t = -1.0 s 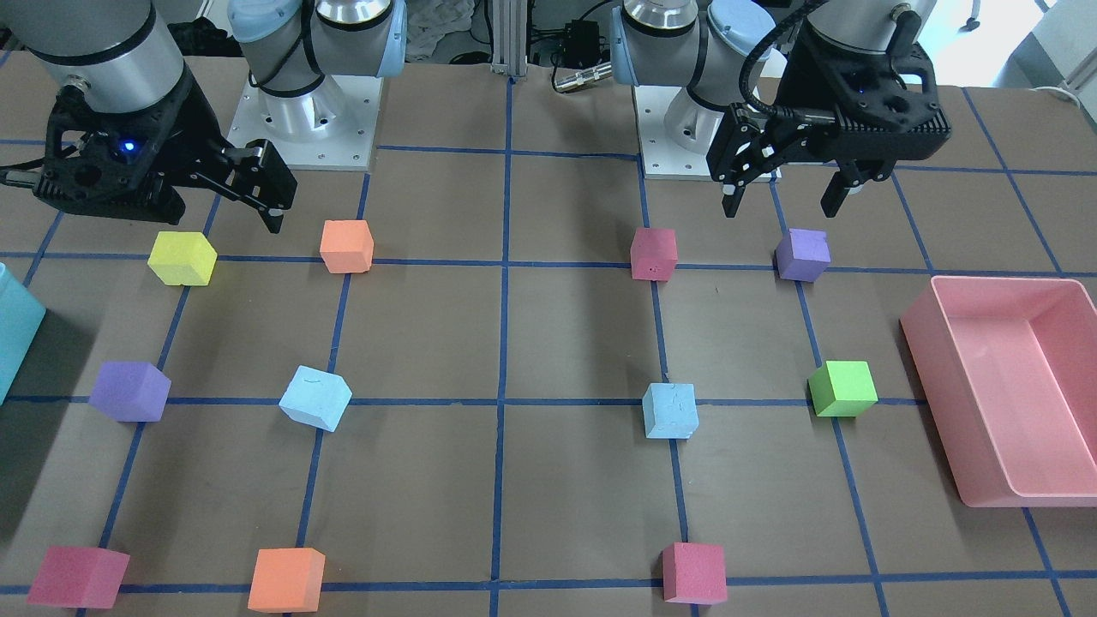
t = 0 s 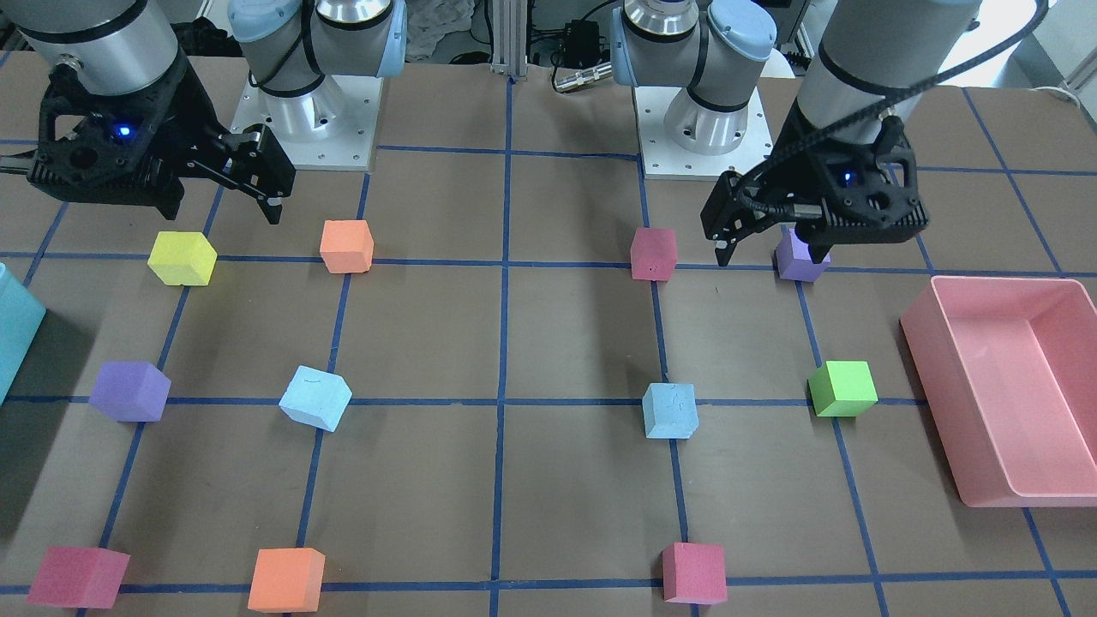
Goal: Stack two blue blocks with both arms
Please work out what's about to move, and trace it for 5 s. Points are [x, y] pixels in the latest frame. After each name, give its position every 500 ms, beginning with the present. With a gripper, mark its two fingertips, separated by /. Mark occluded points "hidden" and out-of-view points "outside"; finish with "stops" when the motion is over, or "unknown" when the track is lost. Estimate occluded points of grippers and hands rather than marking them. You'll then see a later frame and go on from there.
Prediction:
light blue block: [315, 398] [315, 398] [315, 398] [315, 398] [315, 398] [315, 412] [315, 457] [379, 473] [454, 483] [493, 488] [494, 488]
light blue block: [670, 410] [670, 410] [670, 410] [670, 410] [670, 410] [670, 410] [670, 410] [683, 410] [698, 411] [705, 416] [702, 427]
robot's left gripper: [808, 261]/[723, 263] [778, 335]/[701, 340] [741, 388]/[672, 392] [712, 406]/[647, 407] [703, 423]/[640, 422] [694, 423]/[640, 422] [690, 425]/[653, 425] [705, 415]/[667, 415] [724, 412]/[686, 412] [723, 426]/[684, 427] [723, 437]/[682, 437]
robot's right gripper: [274, 219]/[179, 215] [276, 237]/[182, 238] [287, 367]/[206, 356] [320, 409]/[255, 388] [342, 405]/[284, 385] [333, 413]/[297, 401] [331, 451]/[290, 439] [423, 486]/[378, 484] [501, 486]/[458, 489] [515, 476]/[474, 480] [526, 474]/[460, 480]

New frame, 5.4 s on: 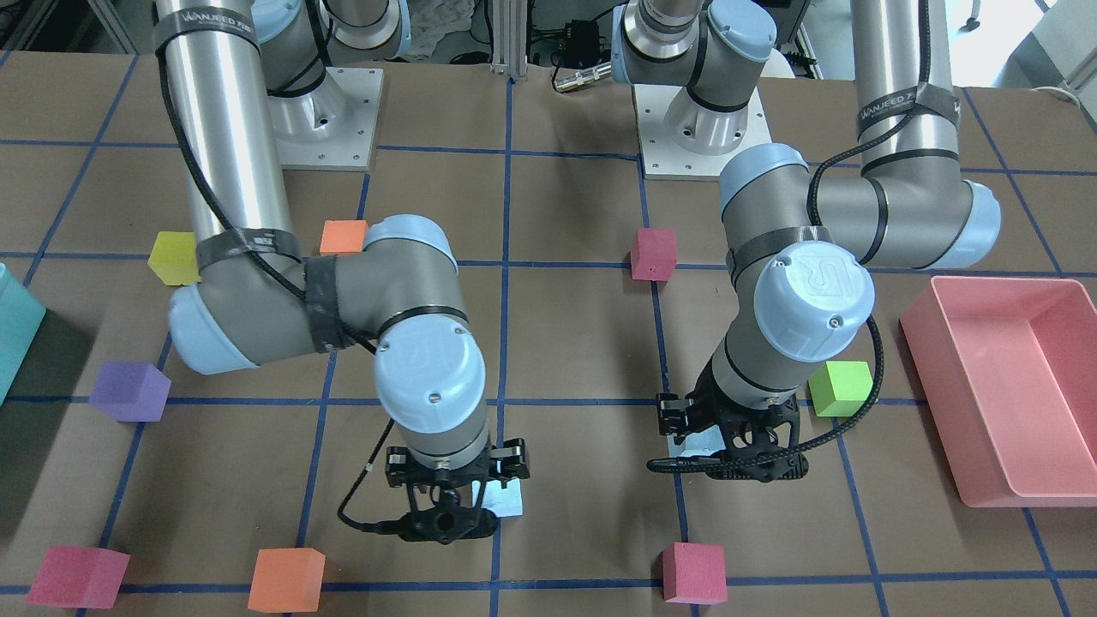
light blue block: [699, 435] [622, 465] [543, 477] [507, 475] [497, 473] stops
robot's left gripper: [720, 444]/[678, 445] [659, 465]/[616, 469] [562, 482]/[519, 491] [527, 481]/[489, 491] [517, 479]/[478, 488] [516, 481]/[477, 491] [520, 470]/[450, 486] [588, 450]/[510, 463] [789, 361]/[701, 355] [851, 250]/[757, 245] [826, 256]/[737, 252]
robot's right gripper: [501, 480]/[428, 483] [356, 427]/[265, 424] [295, 313]/[206, 304] [300, 282]/[215, 272] [291, 268]/[205, 257] [290, 255]/[203, 246] [293, 239]/[207, 230] [297, 228]/[210, 219] stops

